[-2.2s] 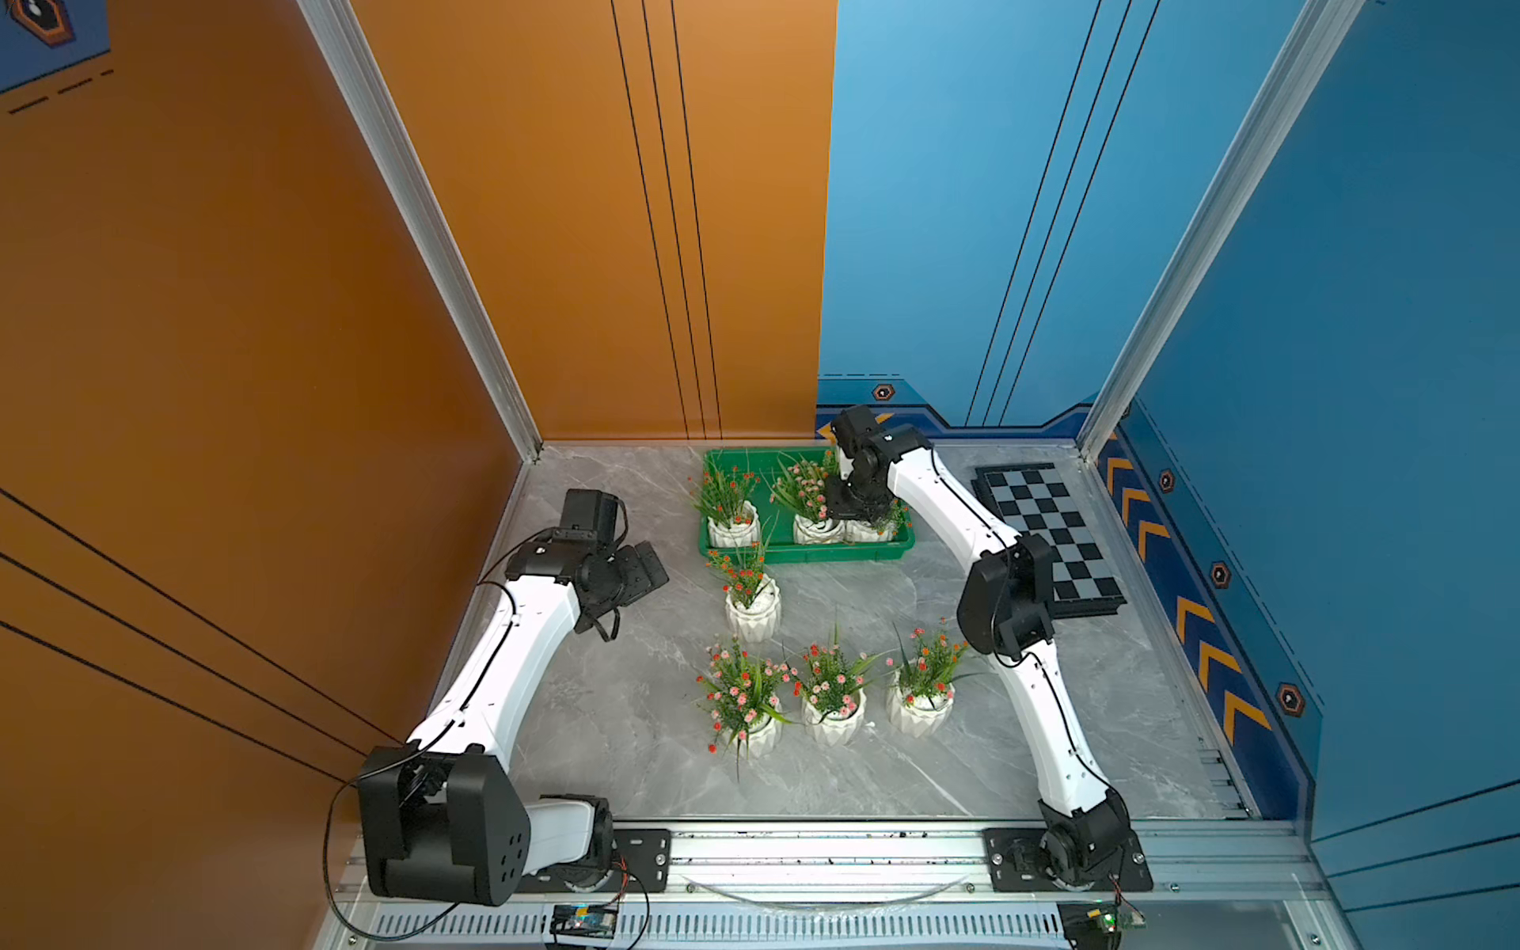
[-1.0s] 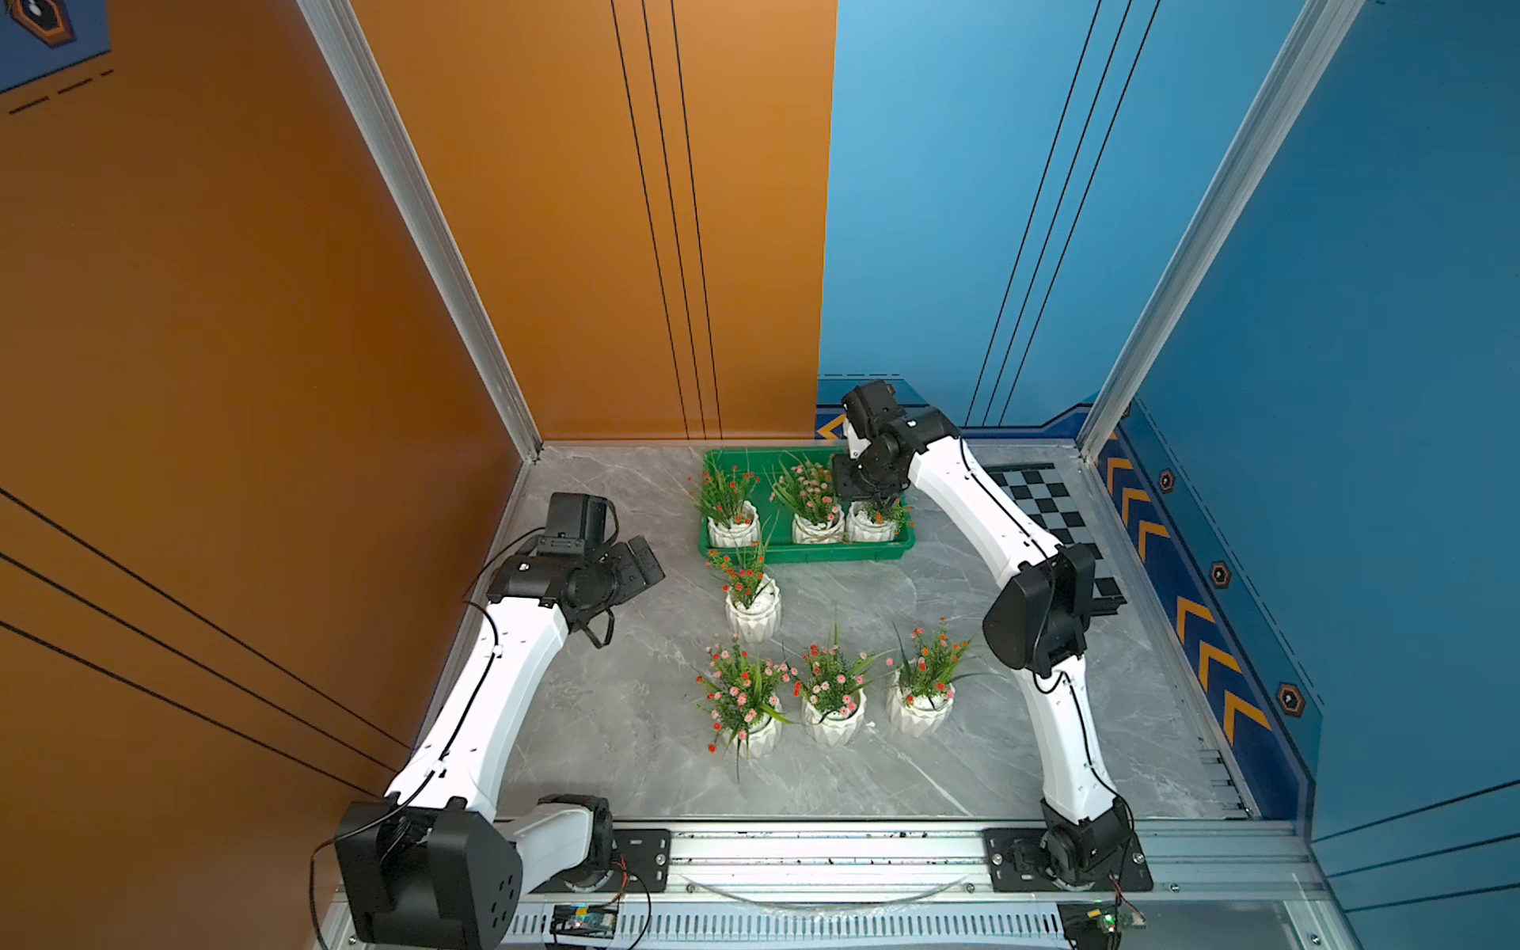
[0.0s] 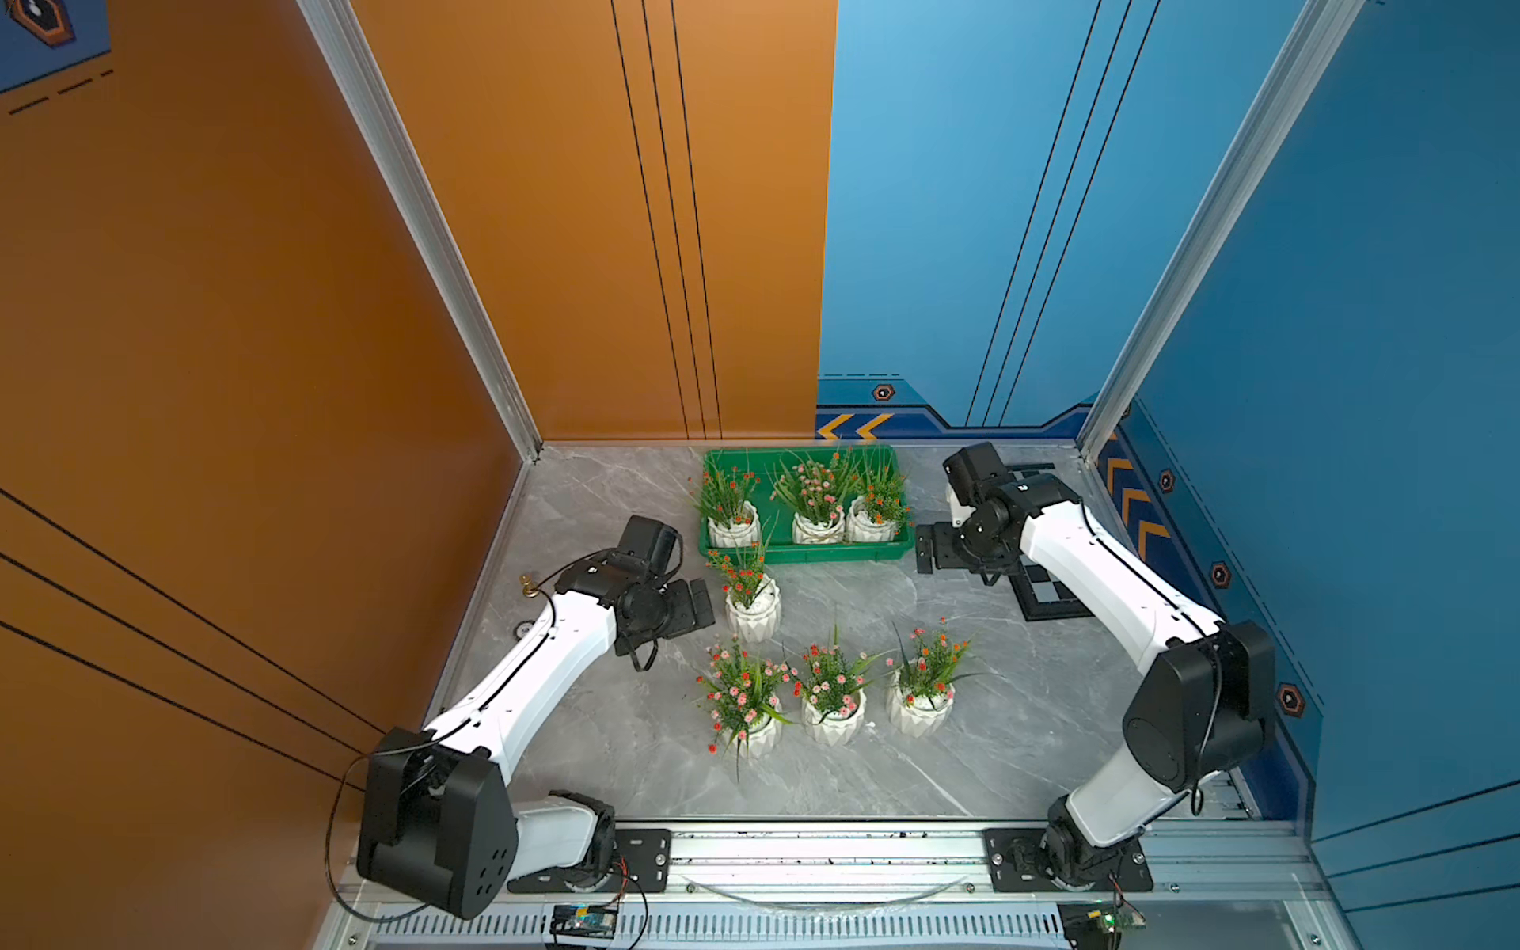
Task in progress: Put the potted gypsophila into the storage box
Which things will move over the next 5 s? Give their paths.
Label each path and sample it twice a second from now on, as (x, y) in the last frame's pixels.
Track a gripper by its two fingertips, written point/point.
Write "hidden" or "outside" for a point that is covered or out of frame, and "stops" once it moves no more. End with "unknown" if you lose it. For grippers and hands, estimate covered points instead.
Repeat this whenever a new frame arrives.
white pot with red-orange gypsophila: (751, 596) (751, 596) (751, 596) (751, 596) (751, 598) (751, 598) (737, 598) (714, 597) (691, 596) (668, 590) (652, 580)
robot's left gripper: (648, 634)/(707, 613) (685, 612)/(738, 596) (701, 614)/(740, 603) (709, 610)/(735, 603) (718, 606)/(733, 602) (725, 603)/(729, 602) (722, 603)/(726, 602) (695, 594)/(699, 592) (670, 597)/(674, 595) (645, 595)/(649, 593) (626, 589)/(630, 586)
robot's right gripper: (920, 562)/(980, 563) (947, 572)/(1008, 580) stops

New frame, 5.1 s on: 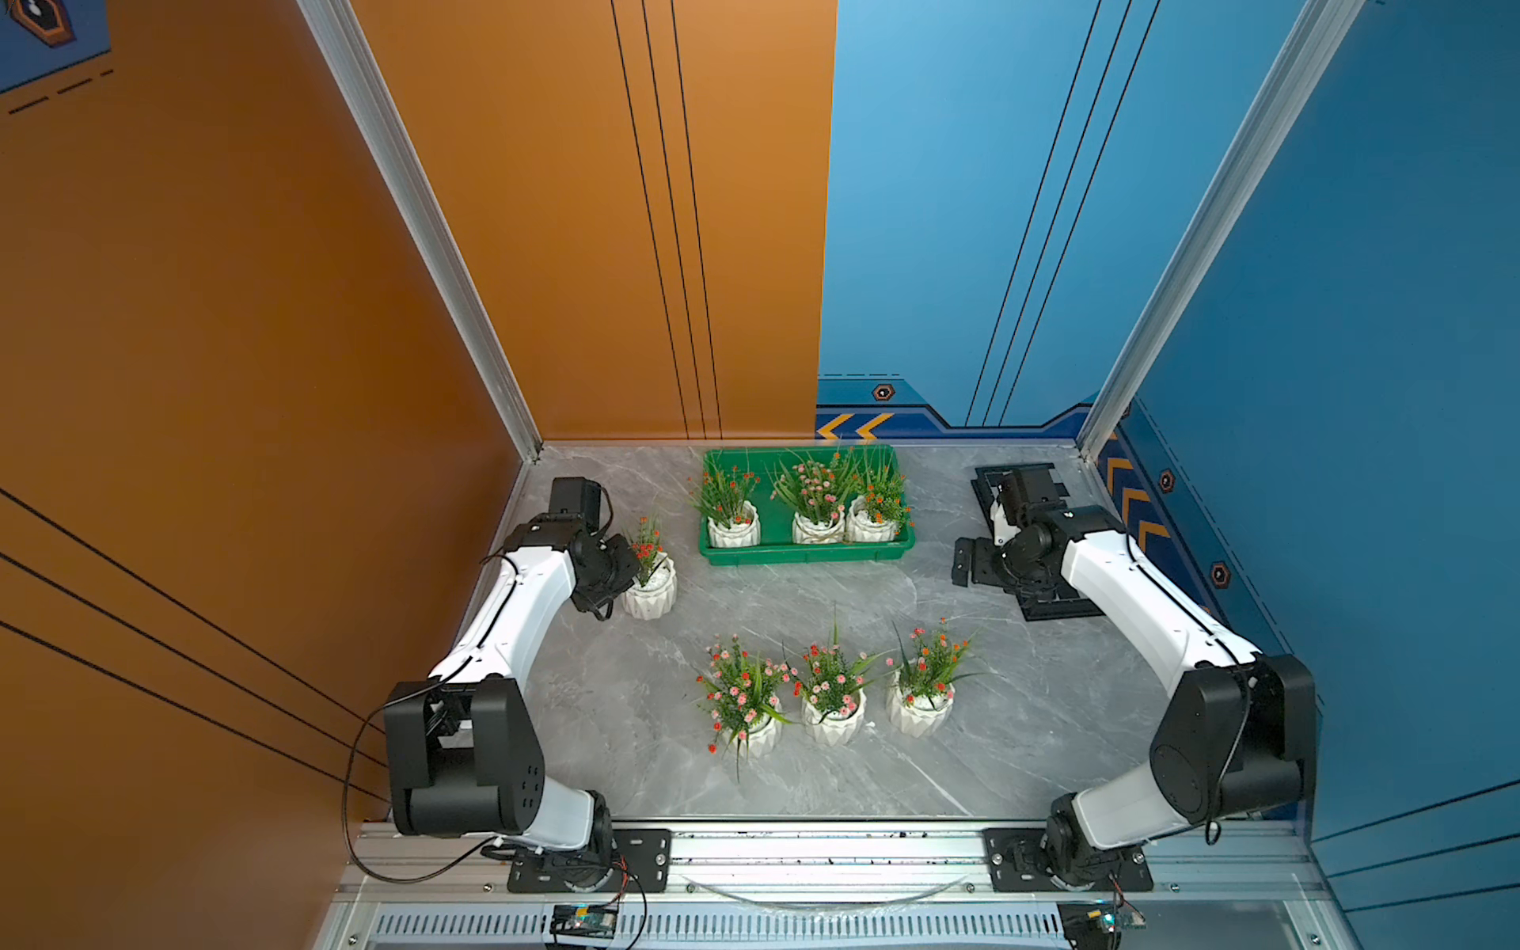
white pot with red-orange gypsophila: (648, 577) (641, 527) (648, 480) (689, 444) (723, 444) (735, 452) (736, 464) stops
robot's left gripper: (625, 584)/(629, 581) (619, 536)/(623, 533) (628, 489)/(632, 486) (668, 452)/(671, 450) (705, 454)/(709, 452) (714, 462)/(717, 459) (716, 474)/(719, 472) (716, 480)/(719, 478) (709, 479)/(722, 470) (681, 464)/(717, 440) (636, 468)/(683, 438)

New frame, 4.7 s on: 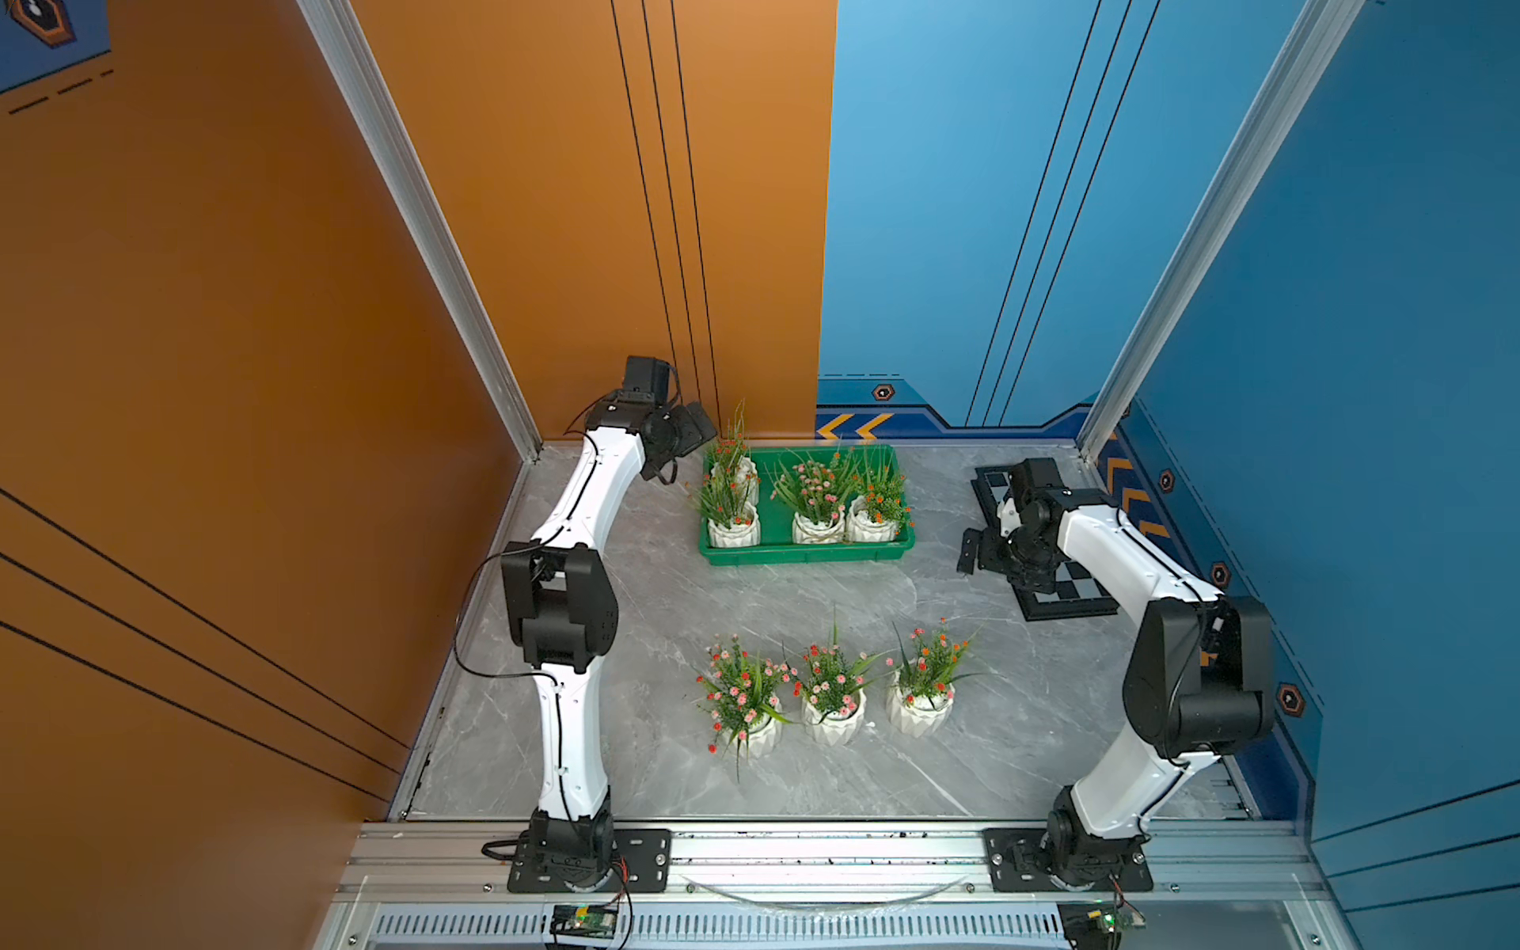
white pot with orange gypsophila: (924, 689) (924, 689) (924, 689) (924, 689) (922, 689) (920, 689) (917, 689) (914, 686) (910, 674) (928, 626) (950, 575)
robot's left gripper: (665, 459)/(709, 429) (622, 479)/(671, 448) (604, 566)/(659, 536) (591, 588)/(646, 555) stops
robot's right gripper: (959, 569)/(1016, 584) (1000, 591)/(1062, 614) (1008, 661)/(1076, 684) (966, 693)/(1027, 701) (943, 690)/(992, 694) (942, 692)/(970, 693) (938, 692)/(952, 691) (940, 686)/(946, 686) (935, 670)/(940, 670) (951, 629)/(956, 629) (977, 572)/(982, 572)

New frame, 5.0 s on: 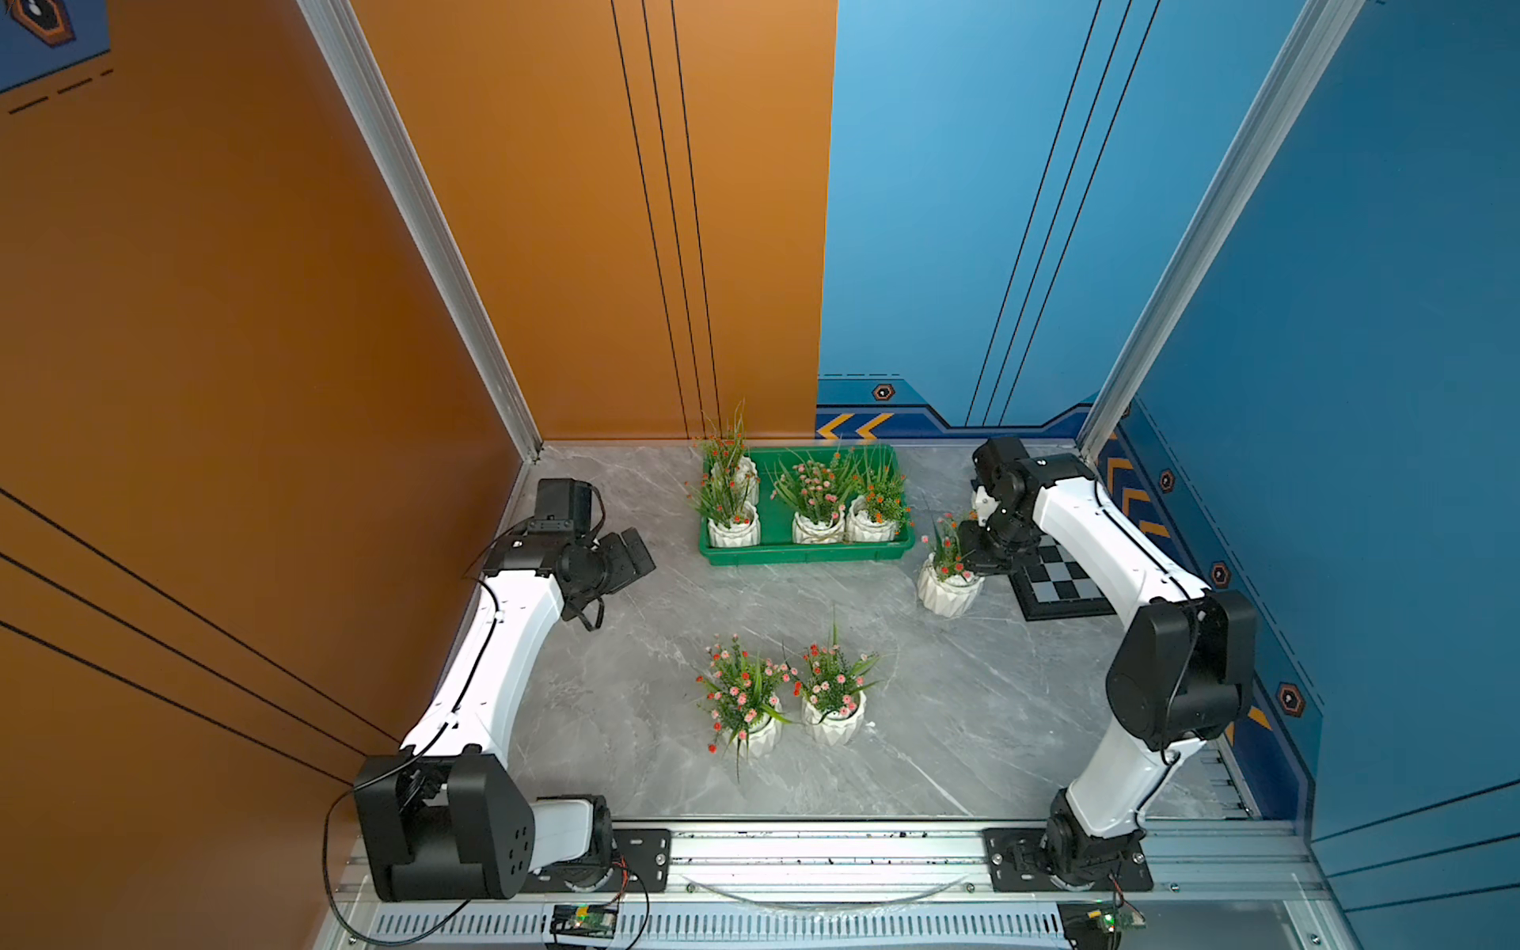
white pot with orange gypsophila: (950, 575) (964, 520) (944, 494) (925, 469) (900, 451) (882, 451) (873, 459) stops
robot's right gripper: (977, 572)/(982, 572) (989, 521)/(994, 521) (975, 487)/(979, 488) (951, 463)/(955, 464) (921, 454)/(925, 455) (903, 457)/(907, 458) (893, 465)/(897, 466) (893, 475)/(897, 476) (889, 472)/(897, 474) (895, 464)/(906, 466) (924, 440)/(938, 443)

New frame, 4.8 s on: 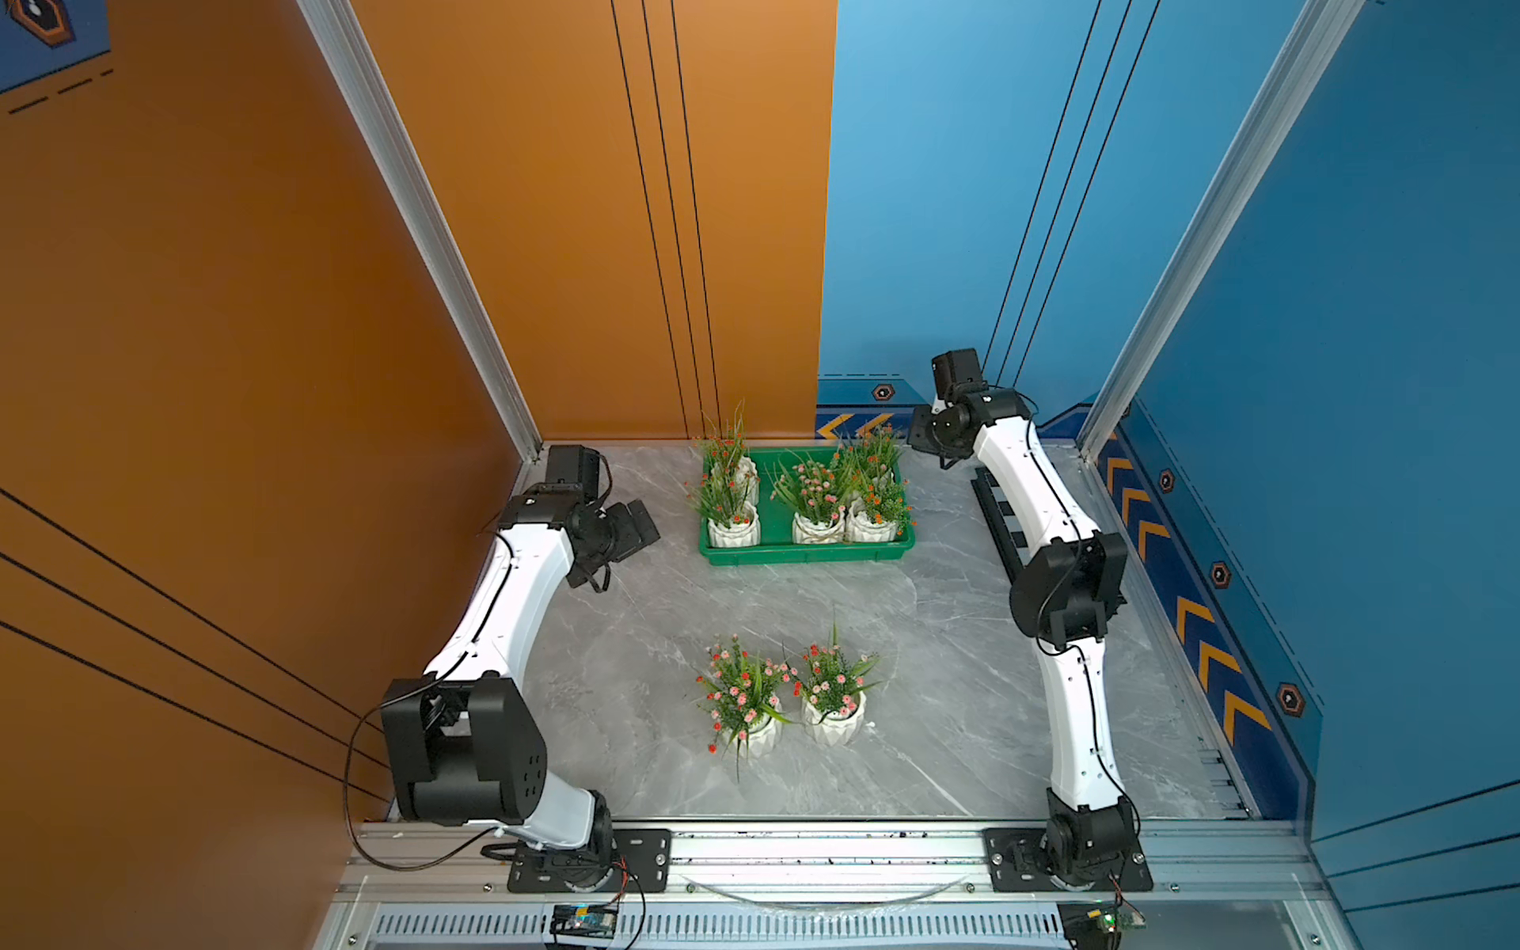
robot's left gripper: (599, 564)/(652, 534) (598, 611)/(653, 578) (619, 677)/(675, 644) (629, 709)/(689, 680) (633, 727)/(695, 702) (646, 735)/(710, 714) (663, 732)/(727, 713) (688, 727)/(731, 717) (718, 715)/(727, 713) (718, 709)/(724, 708) (707, 687)/(712, 687)
robot's right gripper: (917, 439)/(929, 442) (922, 461)/(964, 469) (940, 520)/(999, 529) (957, 571)/(1019, 579) (964, 594)/(1025, 603) (961, 600)/(1022, 609) stops

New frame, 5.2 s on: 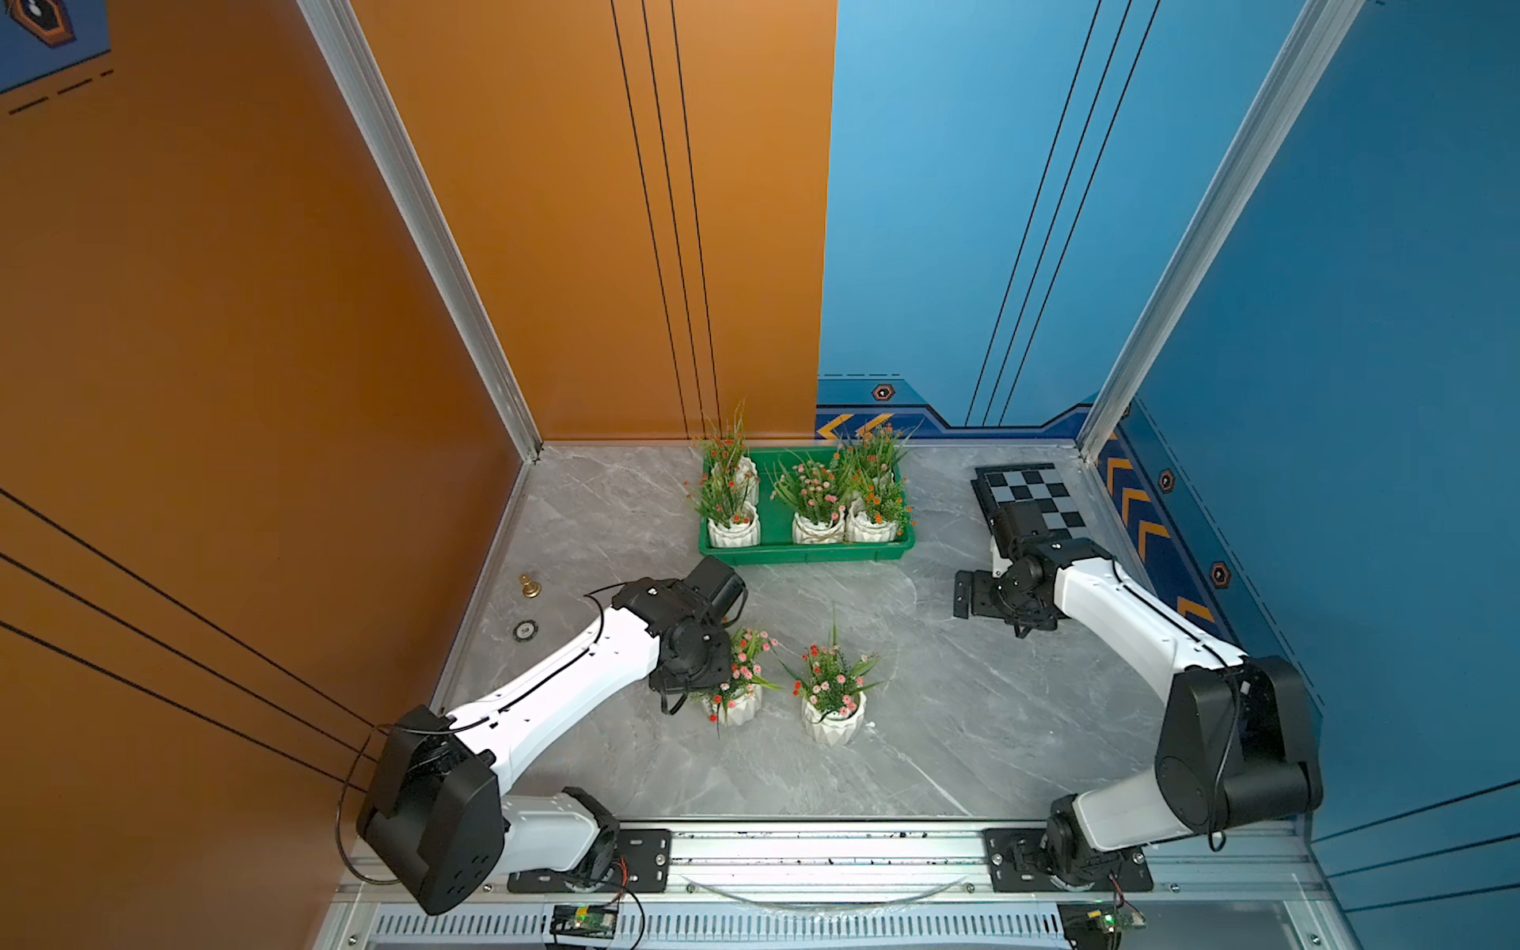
white pot with pink gypsophila: (736, 679) (724, 648) (731, 600) (742, 549) (754, 497) (767, 448) (777, 428) (780, 432) (788, 443) (801, 457) (804, 465)
robot's left gripper: (701, 680)/(706, 680) (689, 645)/(694, 644) (700, 598)/(705, 597) (707, 559)/(712, 558) (722, 503)/(727, 502) (734, 455)/(739, 454) (750, 434)/(754, 433) (750, 433)/(755, 432) (758, 444)/(762, 442) (774, 455)/(778, 454) (779, 474)/(783, 473)

